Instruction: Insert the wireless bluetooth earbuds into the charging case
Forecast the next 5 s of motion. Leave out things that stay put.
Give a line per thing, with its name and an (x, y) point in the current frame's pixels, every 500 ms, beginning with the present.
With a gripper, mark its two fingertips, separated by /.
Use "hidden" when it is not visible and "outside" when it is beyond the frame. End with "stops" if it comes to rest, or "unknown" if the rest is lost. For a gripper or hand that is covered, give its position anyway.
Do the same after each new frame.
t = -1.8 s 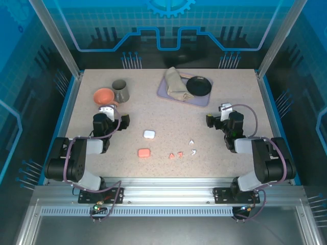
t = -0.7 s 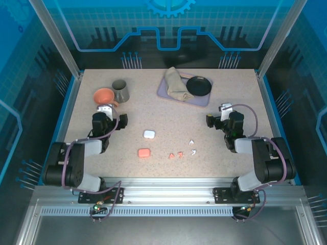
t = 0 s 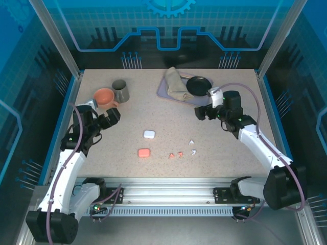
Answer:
white charging case: (149, 134) (149, 134) (149, 134) (149, 134) (149, 134) (149, 134) (149, 134) hidden hidden hidden (155, 127)
robot's left gripper: (100, 119)/(116, 112) (103, 134)/(118, 125) (100, 140)/(115, 130) (98, 141)/(114, 131) (98, 140)/(113, 131) (97, 139)/(113, 129) (97, 139)/(113, 129) (97, 139)/(113, 130) (99, 140)/(115, 130) (122, 142)/(132, 131) (137, 137)/(144, 128)
robot's right gripper: (197, 108)/(214, 102) (169, 121)/(180, 108) (157, 133)/(163, 118) (153, 137)/(158, 122) (152, 140)/(155, 126) (150, 143)/(153, 130) (151, 141)/(153, 131) (151, 139)/(152, 132) (151, 136)/(152, 129) (159, 131)/(160, 124) (157, 133)/(158, 126)

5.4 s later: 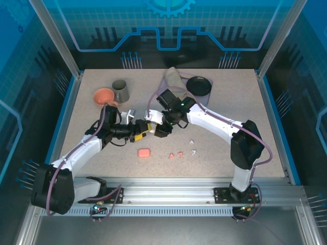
white charging case: (154, 128) (153, 127) (152, 127) (152, 127) (156, 129) (159, 131) (160, 131) (159, 131) (159, 130) (160, 131) (160, 133)
robot's left gripper: (146, 134)/(151, 129) (150, 131)/(153, 129) (150, 130)/(152, 129) (149, 125)/(151, 126) (156, 129)/(157, 132) (158, 130)/(159, 133) (157, 129)/(159, 133) (157, 128)/(160, 137) (159, 129)/(161, 135) (160, 131)/(161, 134) (160, 133)/(160, 137)
robot's right gripper: (156, 134)/(157, 127) (155, 136)/(156, 129) (155, 138)/(156, 128) (164, 135)/(167, 118) (168, 135)/(168, 121) (164, 136)/(163, 128) (164, 135)/(163, 132) (164, 135)/(163, 132) (164, 135)/(163, 131) (166, 137)/(165, 129) (173, 140)/(176, 122)

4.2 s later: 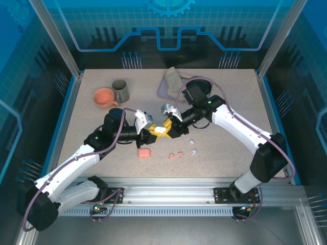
white charging case: (159, 130) (160, 132) (161, 134) (161, 135) (162, 135) (162, 135) (161, 135) (157, 137) stops
robot's left gripper: (160, 131)/(161, 134) (159, 132)/(160, 135) (159, 134)/(160, 139) (159, 134)/(160, 138) (160, 134)/(160, 139) (160, 134)/(160, 138) (160, 135)/(161, 139) (155, 138)/(157, 143) stops
robot's right gripper: (164, 135)/(163, 131) (170, 139)/(170, 126) (171, 142)/(175, 121) (165, 140)/(170, 118) (165, 139)/(169, 119) (168, 133)/(174, 115) (176, 127)/(185, 109) (189, 128)/(201, 120) (190, 136)/(201, 133) (189, 140)/(198, 139) (188, 141)/(196, 139)

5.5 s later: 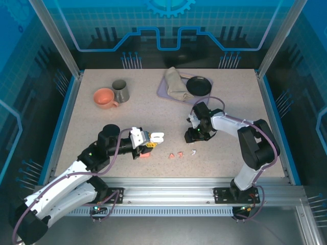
white charging case: (157, 137) (157, 137) (157, 137) (157, 138) (157, 138) (158, 135) (161, 133) (163, 132) stops
white earbud: (191, 142) hidden hidden hidden hidden hidden (184, 127) hidden hidden hidden hidden
robot's left gripper: (155, 139)/(156, 143) (155, 139)/(156, 143) (155, 139)/(156, 143) (155, 140)/(156, 144) (155, 140)/(156, 144) (156, 138)/(157, 142) (160, 135)/(161, 139) (164, 132)/(166, 136) stops
robot's right gripper: (188, 141)/(194, 140) (187, 143)/(193, 142) (188, 143)/(193, 142) (189, 143)/(193, 142) (188, 142)/(192, 141) (190, 136)/(193, 135) (188, 128)/(191, 125) (176, 126)/(179, 121) (169, 128)/(171, 123) (166, 130)/(168, 125) (164, 129)/(166, 124)

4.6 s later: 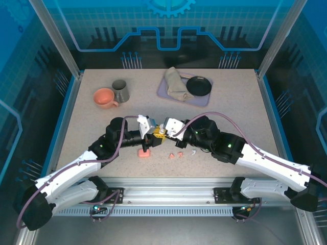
white earbud: hidden hidden hidden hidden (163, 132) (160, 132) (156, 131) stops
robot's left gripper: (165, 132)/(167, 135) (166, 132)/(167, 136) (166, 133)/(167, 136) (165, 133)/(167, 136) (165, 132)/(167, 136) (163, 131)/(164, 135) (158, 130)/(160, 135) stops
robot's right gripper: (165, 130)/(167, 125) (163, 130)/(165, 125) (163, 132)/(165, 126) (163, 133)/(165, 127) (167, 134)/(172, 120) (183, 121)/(199, 105) (190, 136)/(203, 132) (192, 149)/(200, 148) (192, 151)/(198, 151) stops

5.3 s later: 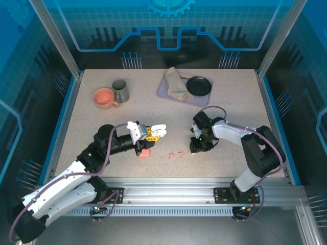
white earbud: (194, 152) hidden hidden hidden (179, 124) hidden hidden hidden hidden hidden hidden
robot's right gripper: (193, 152)/(196, 151) (192, 149)/(195, 149) (194, 136)/(197, 136) (189, 129)/(192, 126) (176, 125)/(178, 121) (171, 129)/(172, 125) (170, 130)/(171, 126) (169, 131)/(170, 127) (168, 134)/(170, 129) (167, 135)/(169, 130) (167, 138)/(170, 127)

